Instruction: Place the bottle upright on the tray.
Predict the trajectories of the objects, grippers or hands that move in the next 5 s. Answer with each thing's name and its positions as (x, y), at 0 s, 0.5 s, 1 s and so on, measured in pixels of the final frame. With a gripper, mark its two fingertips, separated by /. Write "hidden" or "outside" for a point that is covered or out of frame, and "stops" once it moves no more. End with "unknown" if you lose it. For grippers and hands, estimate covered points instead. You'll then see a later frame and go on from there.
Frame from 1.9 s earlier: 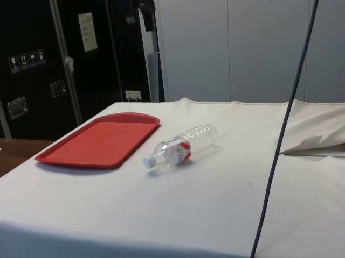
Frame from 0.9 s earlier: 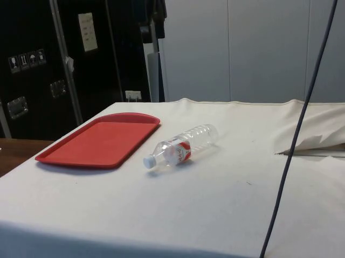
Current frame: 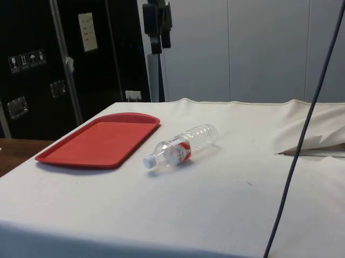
black two-finger gripper: (157, 53)/(167, 47) (162, 62)/(170, 55) (168, 70)/(173, 63) (173, 76)/(175, 69) (178, 83)/(176, 74) (181, 89)/(177, 79) (183, 97)/(177, 86) (185, 104)/(177, 92) (188, 111)/(176, 97) (187, 117)/(173, 103) (183, 122)/(168, 107)

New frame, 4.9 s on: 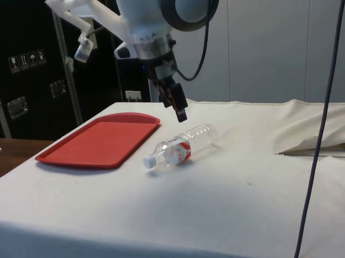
black two-finger gripper: (183, 121)/(168, 106) (182, 126)/(166, 111) (181, 130)/(164, 116) (181, 136)/(163, 122) (180, 143)/(162, 129) (181, 149)/(164, 135) (182, 153)/(164, 140) (181, 155)/(164, 142) (181, 157)/(164, 145) (183, 158)/(165, 146) (186, 157)/(167, 146)

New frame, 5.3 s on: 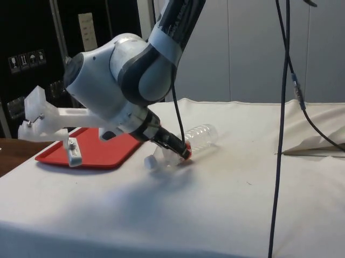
clear plastic water bottle: (184, 146) (184, 146) (185, 146) (185, 144) (183, 140) (177, 122) (170, 109) (162, 103) (153, 101) (144, 102) (135, 101)
black two-finger gripper: (188, 157)/(169, 146) (188, 157)/(170, 147) (187, 158)/(171, 149) (183, 157)/(170, 150) (178, 152)/(167, 145) (171, 132)/(160, 126) (164, 118)/(154, 113) (155, 111)/(146, 106) (146, 108)/(137, 104) (136, 108)/(128, 104) (127, 107)/(120, 102)

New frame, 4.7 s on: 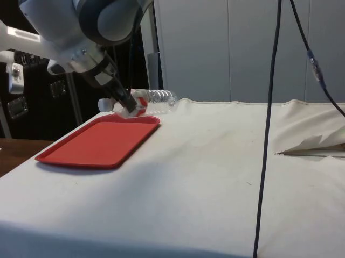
clear plastic water bottle: (140, 103) (132, 101) (125, 98) (119, 98) (113, 98) (108, 97) (105, 95) (101, 92) (96, 91) (92, 91) (90, 92)
black two-finger gripper: (133, 109)/(125, 104) (124, 106)/(116, 101) (118, 103)/(111, 98) (110, 102)/(104, 97) (103, 100)/(99, 96) (98, 98)/(95, 93) (95, 94)/(93, 89) (90, 91)/(90, 87) (86, 89)/(87, 85) (81, 88)/(84, 84) (79, 88)/(83, 84)

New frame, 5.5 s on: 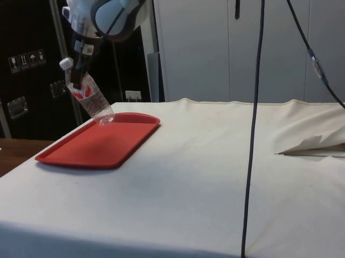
clear plastic water bottle: (88, 93) (88, 95) (88, 97) (88, 101) (89, 102) (88, 102) (88, 101) (87, 100) (89, 99) (93, 99) (95, 101)
black two-finger gripper: (77, 88)/(82, 84) (77, 89)/(83, 86) (77, 91)/(84, 88) (78, 94)/(86, 90) (79, 95)/(88, 91) (79, 94)/(88, 90) (79, 93)/(88, 89) (79, 91)/(88, 88) (81, 91)/(91, 87) (86, 91)/(95, 88) (88, 93)/(98, 90)

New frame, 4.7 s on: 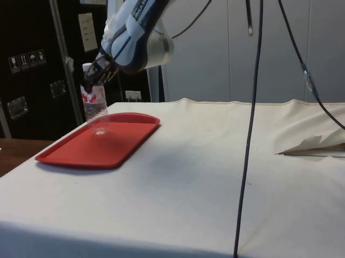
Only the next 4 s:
black two-finger gripper: (87, 92)/(97, 89) (88, 93)/(98, 90) (88, 94)/(98, 90) (84, 94)/(102, 89) (82, 94)/(103, 88) (81, 88)/(102, 83) (78, 76)/(100, 73) (74, 66)/(96, 64) (71, 60)/(94, 59)

